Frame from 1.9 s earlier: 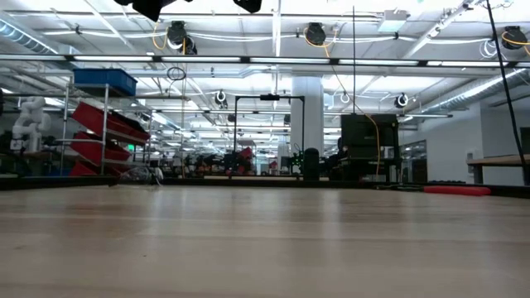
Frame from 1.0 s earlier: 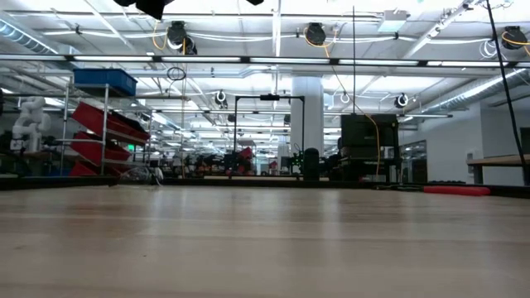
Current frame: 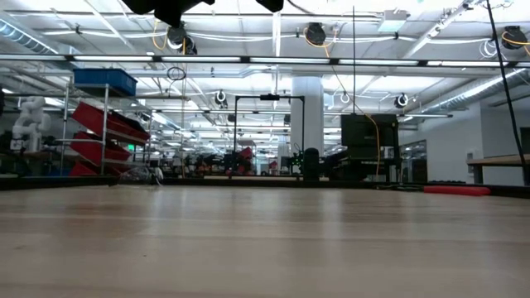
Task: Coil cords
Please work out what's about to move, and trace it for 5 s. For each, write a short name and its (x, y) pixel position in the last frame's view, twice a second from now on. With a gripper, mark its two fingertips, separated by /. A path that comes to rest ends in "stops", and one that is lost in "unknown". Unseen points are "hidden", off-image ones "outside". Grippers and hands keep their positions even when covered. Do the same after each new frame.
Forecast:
black cord: (300, 7) hidden hidden hidden (303, 130) (308, 93) (310, 84) (312, 75) (321, 59) (341, 34) (361, 8)
robot's right gripper: outside outside outside outside outside outside (344, 70)/(349, 89) (287, 108)/(300, 119) (285, 103)/(291, 108) (289, 98)/(290, 98) (297, 80)/(301, 86)

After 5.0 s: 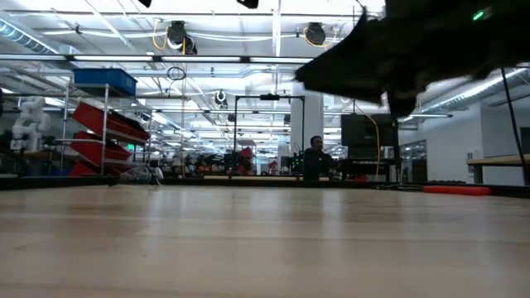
black cord: (361, 8) (318, 41) (315, 46) (310, 58) (311, 60) (312, 62) (310, 68) (300, 83) (294, 79) (293, 76) (298, 78)
robot's right gripper: (297, 80)/(301, 86) (411, 62)/(406, 72) outside outside outside outside outside outside outside outside outside

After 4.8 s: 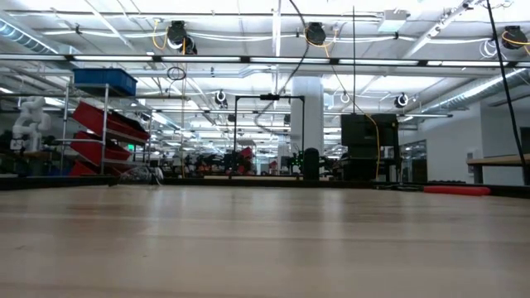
black cord: (291, 74) (312, 59) (319, 47) (319, 50) (320, 52) (323, 43) (323, 47) (321, 53) (320, 59) (321, 51) (321, 51)
robot's left gripper: outside outside outside (309, 10)/outside (293, 40)/(318, 23) (291, 57)/(315, 40) (297, 72)/(317, 60) (303, 70)/(306, 68) (300, 73)/(311, 67) (299, 74)/(314, 64) (303, 71)/(314, 63)

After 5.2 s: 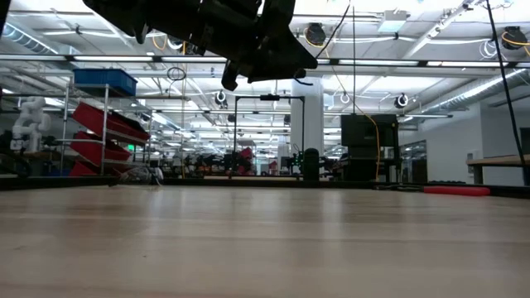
black cord: (321, 51) (324, 52) (316, 58) (316, 57) (347, 40) hidden hidden hidden hidden (267, 18) (276, 18)
robot's left gripper: (303, 71)/(313, 64) (307, 72)/(313, 67) (307, 75)/(311, 72) (308, 74)/(308, 74) (344, 54)/(344, 54) outside outside outside outside outside outside

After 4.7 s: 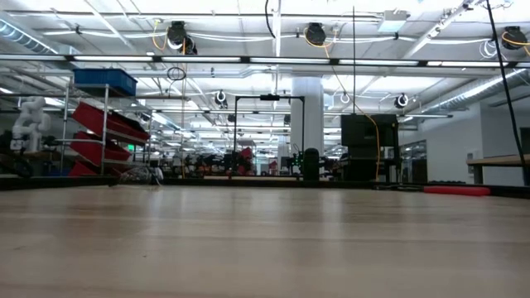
black cord: (267, 18) (282, 18) (297, 25) (313, 33) (300, 11) (281, 46) (315, 47) (320, 51) (319, 36) (321, 26) (331, 46)
robot's left gripper: outside outside (309, 3)/(309, 3) (319, 3)/(320, 3) outside outside outside (291, 43)/(315, 36) (302, 69)/(335, 61) (309, 60)/(342, 55) (323, 59)/(345, 54)

